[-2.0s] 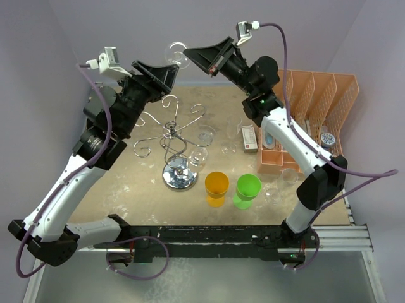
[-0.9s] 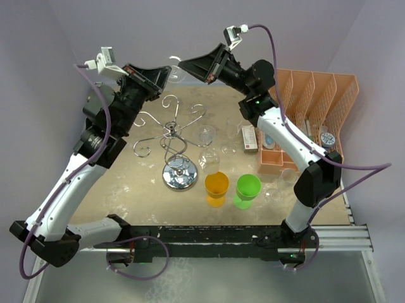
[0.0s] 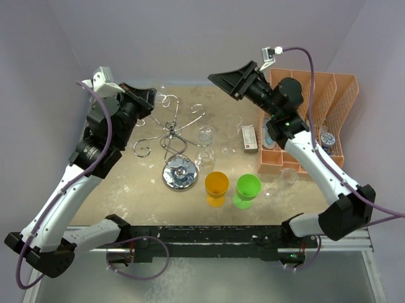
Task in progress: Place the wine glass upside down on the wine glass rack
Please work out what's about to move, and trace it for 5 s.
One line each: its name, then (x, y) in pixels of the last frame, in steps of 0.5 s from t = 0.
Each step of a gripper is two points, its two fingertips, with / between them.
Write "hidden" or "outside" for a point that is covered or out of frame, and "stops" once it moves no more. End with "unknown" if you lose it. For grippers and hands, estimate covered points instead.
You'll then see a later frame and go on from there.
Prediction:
clear wine glass: (157, 95) (167, 110) (171, 105) (175, 100) (172, 100) (169, 102) (167, 105) stops
robot's left gripper: (152, 90)/(153, 90) (162, 99)/(162, 99) (169, 98)/(169, 98) (170, 93)/(170, 93) (164, 93)/(164, 92) (159, 99)/(160, 98) (149, 104)/(152, 102) (131, 104)/(143, 97) (110, 121)/(124, 116) (108, 122)/(122, 118) (97, 119)/(112, 113)
robot's right gripper: (210, 76)/(214, 79) (221, 88)/(226, 89) (220, 96)/(226, 98) (220, 101)/(226, 102) (220, 101)/(226, 102) (220, 103)/(225, 105) (220, 103)/(225, 105) (225, 105)/(232, 107) (244, 122)/(256, 122) (238, 158)/(247, 156) (223, 170)/(231, 167)

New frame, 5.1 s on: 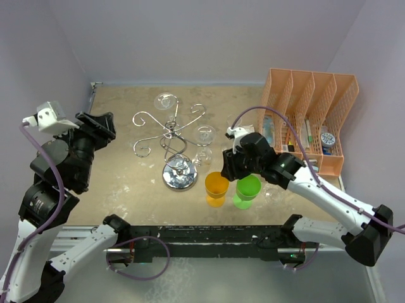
orange wine glass: (216, 188) (217, 185) (220, 179) (225, 169) (229, 156) (245, 136) (252, 111) (239, 85) (202, 74) (183, 76) (170, 79)
robot's left gripper: (95, 120)/(109, 113) (92, 122)/(107, 115) (88, 123)/(103, 116) (87, 123)/(101, 116) (88, 124)/(102, 116) (106, 118)/(122, 112) (117, 102)/(131, 100) (146, 83)/(153, 81) (160, 79)/(158, 76) (155, 72)/(147, 69) (143, 58)/(139, 56)
robot's right gripper: (222, 173)/(230, 169) (221, 174)/(227, 172) (227, 167)/(231, 166) (234, 156)/(235, 156) (241, 149)/(241, 149) (263, 129)/(263, 129) (291, 113)/(291, 113) (270, 84)/(270, 84) (227, 69)/(227, 69) (211, 72)/(211, 72) (201, 82)/(201, 82)

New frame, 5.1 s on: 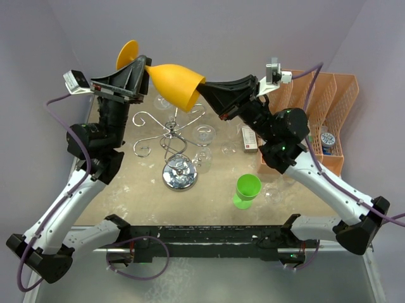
orange wine glass: (167, 80) (161, 82) (136, 80) (115, 103) (108, 130) (114, 142) (117, 143) (116, 143) (112, 135) (109, 134) (106, 135)
robot's left gripper: (146, 57)/(142, 56) (142, 56)/(142, 56) (110, 47)/(111, 47) (91, 78)/(93, 77) (97, 112)/(99, 112) (115, 122)/(117, 122) (118, 125)/(120, 126) (119, 126)/(120, 127) (109, 130)/(120, 134) (97, 145)/(108, 147) (87, 138)/(93, 133)
robot's right gripper: (197, 84)/(197, 84) (191, 87)/(191, 87) (199, 84)/(206, 80) (190, 77)/(198, 73) (153, 101)/(159, 94) (127, 125)/(133, 119) (123, 123)/(130, 120) (120, 127)/(122, 126) (118, 125)/(118, 125) (112, 129)/(112, 129) (112, 129)/(112, 129)

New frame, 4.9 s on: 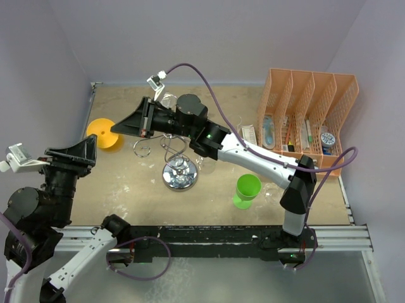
orange wine glass: (106, 135) (106, 136) (102, 143) (111, 142) (134, 137) (146, 131) (146, 127) (144, 126) (135, 125) (133, 129) (138, 133)
robot's left gripper: (87, 140)/(94, 135) (96, 132)/(99, 129) (97, 130)/(97, 130) (109, 127)/(110, 127) (134, 122)/(134, 122) (144, 116)/(144, 116) (143, 112)/(143, 112) (142, 110)/(143, 109) (133, 109)/(133, 109) (132, 114)/(132, 113) (138, 116)/(139, 116)
robot's right gripper: (112, 129)/(112, 129) (113, 130)/(113, 130) (117, 131)/(122, 132) (152, 120)/(160, 116) (185, 131)/(195, 123) (191, 131)/(201, 123) (192, 133)/(201, 126) (191, 134)/(200, 127) (190, 136)/(199, 129) stops

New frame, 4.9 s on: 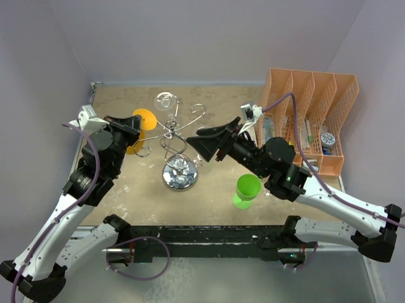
orange wine glass: (137, 133) (141, 136) (147, 134) stops
green wine glass: (247, 191) (247, 191) (247, 191) (247, 191) (247, 190) (247, 186) (246, 174) (254, 156) (271, 130) (252, 113) (229, 98)
robot's left gripper: (138, 117)/(138, 116) (135, 123)/(137, 120) (125, 131)/(131, 124) (104, 136)/(114, 129) (108, 133)/(121, 131) (105, 129)/(118, 127) (105, 127)/(120, 125) (108, 120)/(124, 118) (139, 112)/(153, 112) (165, 103)/(171, 102) (199, 106)/(204, 105)
robot's right gripper: (188, 138)/(197, 131) (190, 134)/(199, 127) (202, 133)/(213, 129) (231, 152)/(244, 152) (231, 178)/(241, 177) (233, 180)/(238, 180) (238, 171)/(238, 171) (255, 152)/(255, 152) (280, 126)/(280, 126) (275, 110)/(275, 110) (245, 102)/(245, 102)

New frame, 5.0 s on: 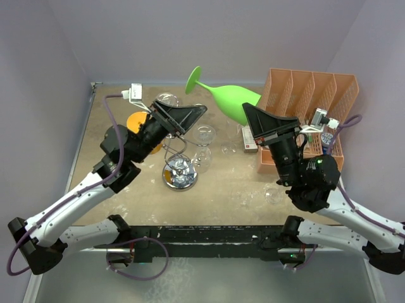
green wine glass: (229, 98) (227, 96) (221, 93) (208, 96) (203, 96) (203, 94) (208, 94) (215, 98) (218, 103) (219, 107) (229, 96)
robot's left gripper: (199, 107)/(204, 106) (199, 85)/(201, 83) (199, 77)/(197, 77) (193, 73)/(193, 73) (190, 73)/(190, 73) (198, 74)/(199, 75) (202, 75)/(203, 76) (220, 85)/(221, 86) (224, 90)/(225, 92) (225, 97)/(226, 99) (215, 91)/(223, 103)
robot's right gripper: (246, 102)/(246, 102) (248, 102)/(248, 102) (240, 105)/(240, 105) (224, 111)/(224, 111) (221, 119)/(224, 115) (218, 127)/(231, 118) (233, 127)/(245, 122) (261, 98)/(264, 99) (227, 89)/(233, 94) (224, 97)/(225, 98) (230, 91)/(230, 91)

